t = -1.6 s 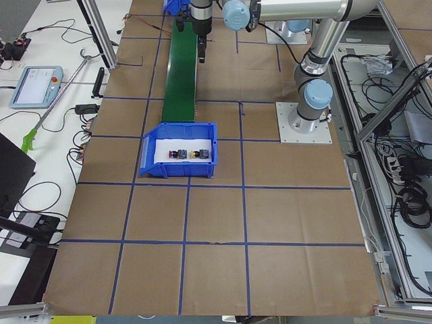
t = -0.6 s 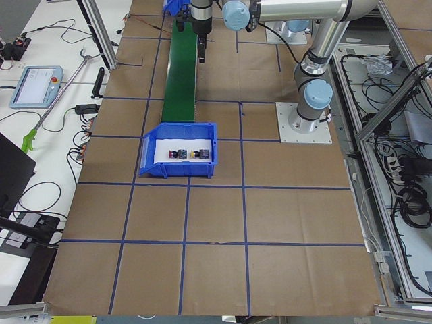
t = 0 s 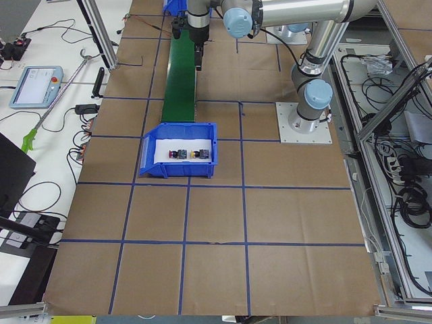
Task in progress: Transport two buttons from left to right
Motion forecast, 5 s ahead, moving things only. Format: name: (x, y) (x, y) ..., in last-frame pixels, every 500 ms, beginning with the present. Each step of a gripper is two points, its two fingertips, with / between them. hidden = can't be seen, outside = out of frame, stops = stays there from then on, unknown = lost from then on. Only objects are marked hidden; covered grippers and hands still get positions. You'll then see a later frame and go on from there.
yellow push button: (200, 154) (200, 154) (200, 154) (200, 154) (200, 154) (200, 154) (200, 154) (197, 149) (193, 145) (190, 139) (185, 119)
robot's left gripper: (199, 70)/(200, 56) (198, 102)/(199, 85) (203, 124)/(204, 105) (202, 140)/(203, 123) (199, 153)/(200, 136) (198, 159)/(199, 143) (200, 161)/(201, 145) (200, 159)/(200, 149) (196, 156)/(197, 149) (190, 144)/(190, 136) (180, 122)/(181, 114)

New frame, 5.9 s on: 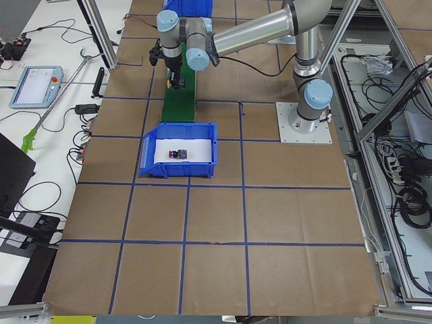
yellow push button: (176, 84) (179, 90) (179, 90) (179, 88) (179, 85) (180, 82) (180, 80) hidden hidden hidden (180, 67)
robot's left gripper: (177, 89)/(178, 83) (179, 94)/(181, 89) (176, 96)/(179, 87) (172, 89)/(175, 76) (175, 74)/(179, 60) (173, 84)/(176, 69) (172, 112)/(177, 95) (178, 137)/(182, 118) (176, 150)/(179, 132) (176, 158)/(179, 141) (177, 162)/(180, 146)

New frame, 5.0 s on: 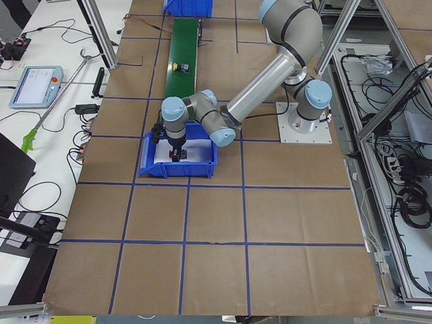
red push button: (178, 154) (176, 152) (175, 151) (175, 137) (176, 117) (177, 98) stops
robot's left gripper: (178, 162)/(181, 146) (179, 161)/(181, 148) (177, 157)/(178, 150) (177, 146)/(179, 138) (182, 127)/(183, 119) (180, 103)/(181, 96) (183, 91)/(183, 84) (181, 101)/(181, 95) (179, 108)/(179, 102) (180, 106)/(180, 93) (188, 91)/(188, 77)

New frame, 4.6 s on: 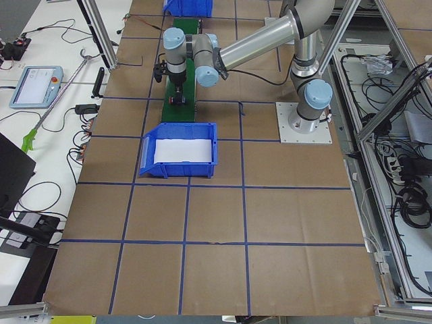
red push button: (178, 101) (178, 97) (178, 94) (178, 91) (178, 88) (179, 84) (179, 81) (180, 79) (180, 76) (180, 73) (180, 70)
robot's left gripper: (180, 104)/(180, 90) (190, 88)/(190, 74) (201, 73)/(201, 59) (204, 67)/(204, 54) stops
robot's right gripper: outside outside outside outside outside outside (194, 2)/outside (184, 13)/(187, 4) (181, 24)/(184, 16) (183, 29)/(186, 21) (185, 23)/(187, 19)

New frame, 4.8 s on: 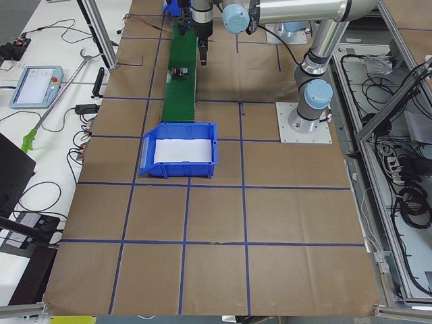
red push button: (180, 72) (180, 69) (181, 66) (181, 64) (181, 62) (181, 59) (181, 56) (182, 53) (182, 50) (182, 48) (182, 45)
robot's right gripper: (185, 27)/(187, 23) (184, 9)/(186, 5) outside outside outside (202, 4)/(203, 1) (201, 3)/outside outside outside outside outside

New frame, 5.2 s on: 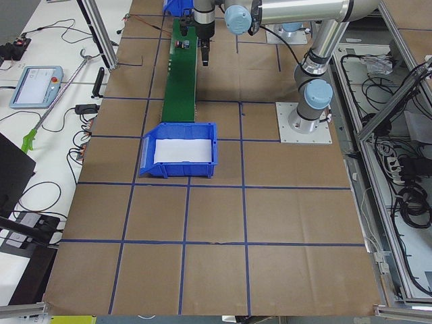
red push button: (182, 44) (183, 42) (183, 39) (183, 36) (184, 33) (184, 31) (184, 29) hidden hidden hidden hidden
robot's right gripper: outside outside (189, 6)/outside (186, 18)/(190, 13) (182, 23)/(185, 15) (182, 26)/(185, 18) (183, 31)/(186, 23) (185, 31)/(186, 27) (181, 4)/(182, 1) outside outside

